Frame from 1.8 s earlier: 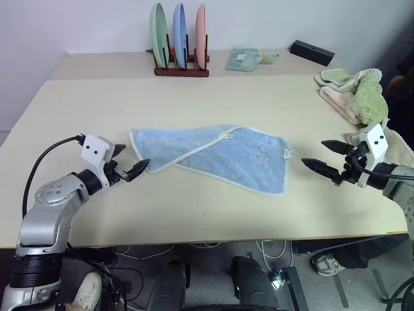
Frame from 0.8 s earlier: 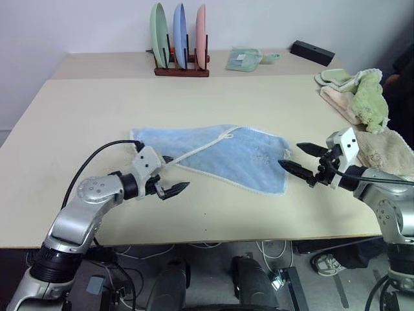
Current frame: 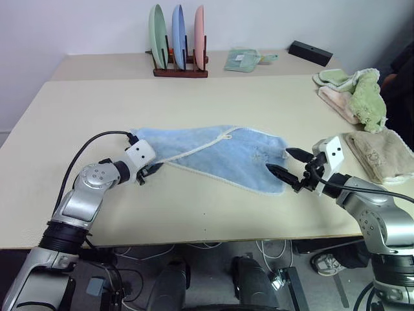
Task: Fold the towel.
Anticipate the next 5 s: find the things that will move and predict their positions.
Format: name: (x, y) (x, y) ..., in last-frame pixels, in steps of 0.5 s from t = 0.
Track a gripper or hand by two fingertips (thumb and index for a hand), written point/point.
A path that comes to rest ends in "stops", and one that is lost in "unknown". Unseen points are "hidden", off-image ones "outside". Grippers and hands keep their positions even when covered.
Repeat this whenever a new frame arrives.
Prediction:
light blue towel: (216, 154) (212, 157) (209, 159) (208, 159) (205, 159) (202, 158) (200, 150) (197, 110) (198, 132) (203, 160) (204, 161)
light green towel: (360, 93) (360, 93) (360, 93) (360, 93) (355, 91) (350, 88) (347, 87) (347, 85) (354, 89) (358, 92) (358, 92)
pale pink towel: (347, 104) (347, 104) (347, 104) (347, 104) (342, 102) (337, 100) (335, 99) (335, 97) (341, 101) (345, 104) (345, 104)
left gripper: (163, 163)/(158, 161) (148, 166)/(146, 164) (140, 173)/(138, 171) (134, 168)/(132, 167) (134, 168)/(132, 167) (136, 175)/(134, 173) (133, 167)/(130, 165) (117, 121)/(115, 118) (107, 139)/(105, 136) (112, 160)/(110, 158) (115, 161)/(113, 159)
right gripper: (266, 165)/(285, 149) (274, 153)/(295, 135) (267, 149)/(287, 131) (265, 147)/(284, 129) (263, 144)/(282, 128) (261, 140)/(272, 130) (264, 131)/(266, 128) (277, 104)/(278, 100) (285, 148)/(286, 144) (278, 193)/(280, 182) (279, 193)/(282, 179)

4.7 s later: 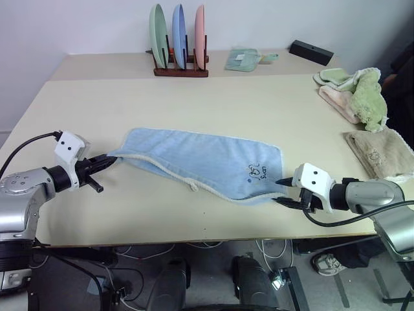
light blue towel: (204, 161) (204, 161) (203, 160) (205, 168) (210, 168) (211, 167) (210, 166) (210, 165) (210, 165) (210, 165) (241, 165)
left gripper: (118, 158)/(116, 156) (113, 164)/(111, 162) (108, 169)/(106, 167) (107, 179)/(106, 177) (121, 155)/(119, 154) (128, 149)/(119, 145) (123, 142)/(99, 135) (137, 143)/(107, 131) (211, 180)/(197, 153) (224, 189)/(211, 161) (221, 187)/(207, 159)
right gripper: (272, 199)/(275, 182) (284, 189)/(286, 177) (296, 178)/(297, 173) (303, 185)/(305, 181) (301, 167)/(305, 161) (300, 161)/(307, 154) (303, 153)/(315, 141) (301, 158)/(317, 146) (279, 194)/(298, 191) (282, 168)/(285, 170) (322, 163)/(325, 161)

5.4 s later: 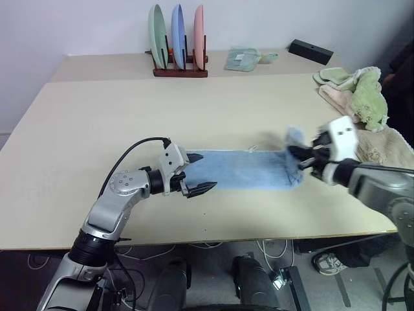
light blue towel: (241, 168) (233, 169) (231, 170) (230, 170) (230, 170) (230, 169) (220, 167) (207, 164) (195, 162) (197, 163) (193, 165)
left gripper: (217, 183)/(204, 157) (217, 183)/(202, 157) (207, 183)/(190, 160) (199, 190)/(181, 170) (191, 191)/(173, 189) (178, 172)/(171, 174) (189, 171)/(186, 172) (207, 175)/(204, 174) (223, 178)/(210, 163) (176, 144)/(173, 142) (190, 155)/(187, 154)
right gripper: (288, 148)/(290, 147) (247, 176)/(250, 174) (258, 155)/(265, 148) (248, 163)/(253, 160) (244, 148)/(260, 133) (233, 169)/(249, 147) (232, 180)/(248, 158) (235, 186)/(251, 165) (237, 191)/(253, 171) (239, 152)/(242, 148) (204, 164)/(206, 161)

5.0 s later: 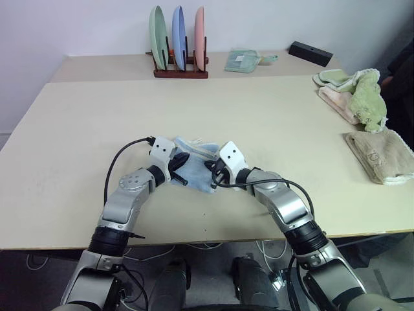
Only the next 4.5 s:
light blue towel: (193, 165) (191, 166) (190, 166) (213, 144) (295, 151) (317, 156) (321, 158) (330, 161) stops
light green towel: (358, 92) (358, 92) (354, 90) (357, 91) (354, 90) (355, 90) (357, 90) (371, 81) (381, 68) (390, 47)
pale pink towel: (345, 104) (345, 104) (341, 102) (344, 103) (341, 101) (342, 101) (343, 101) (354, 103) stops
left gripper: (190, 155)/(187, 154) (166, 150)/(164, 148) (169, 160)/(166, 158) (172, 162)/(169, 160) (189, 160)/(187, 158) (177, 152)/(175, 150) (157, 143)/(154, 141) (144, 167)/(141, 165) (142, 156)/(140, 154) (145, 151)/(142, 149)
right gripper: (204, 164)/(206, 161) (210, 158)/(230, 146) (198, 162)/(204, 163) (224, 138)/(227, 141) (306, 157)/(312, 153) (313, 158)/(327, 149) (298, 152)/(321, 138) (268, 167)/(285, 153) (273, 157)/(291, 142) (275, 155)/(292, 141)
hand on the left: outside outside outside outside outside outside (376, 69)/(358, 75) (391, 52)/(375, 56) (411, 45)/(402, 45) outside

